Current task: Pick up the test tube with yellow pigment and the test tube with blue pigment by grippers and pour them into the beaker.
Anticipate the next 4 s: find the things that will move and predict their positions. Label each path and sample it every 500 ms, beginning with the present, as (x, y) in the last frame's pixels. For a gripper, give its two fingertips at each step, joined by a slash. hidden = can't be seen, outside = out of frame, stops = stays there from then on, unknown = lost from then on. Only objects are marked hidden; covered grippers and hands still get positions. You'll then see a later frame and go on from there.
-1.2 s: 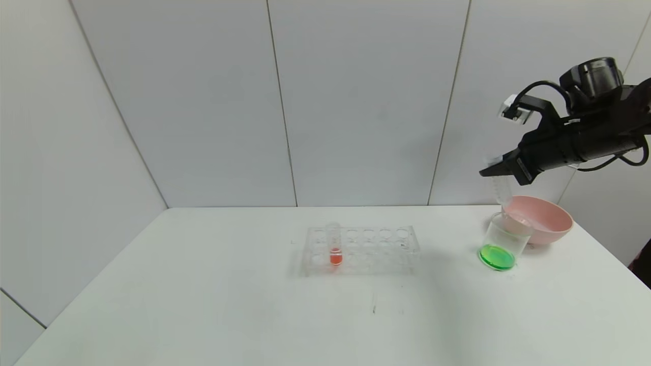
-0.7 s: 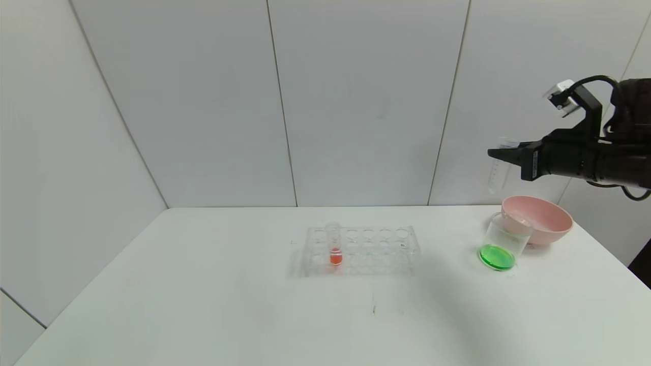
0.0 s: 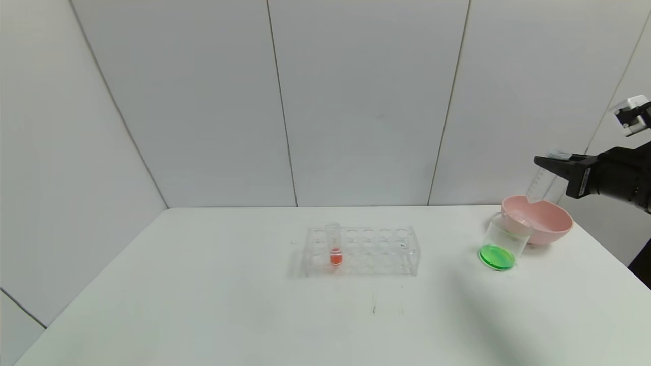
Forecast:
clear empty test tube: (545, 176) (536, 183) (527, 189) (526, 197) (529, 206) (532, 215) stops
robot's right gripper: (539, 162)/(550, 159) (542, 160)/(552, 159) (526, 171)/(536, 169) (520, 177)/(537, 175) (520, 169)/(548, 166) (539, 152)/(575, 150) (634, 129)/outside outside outside

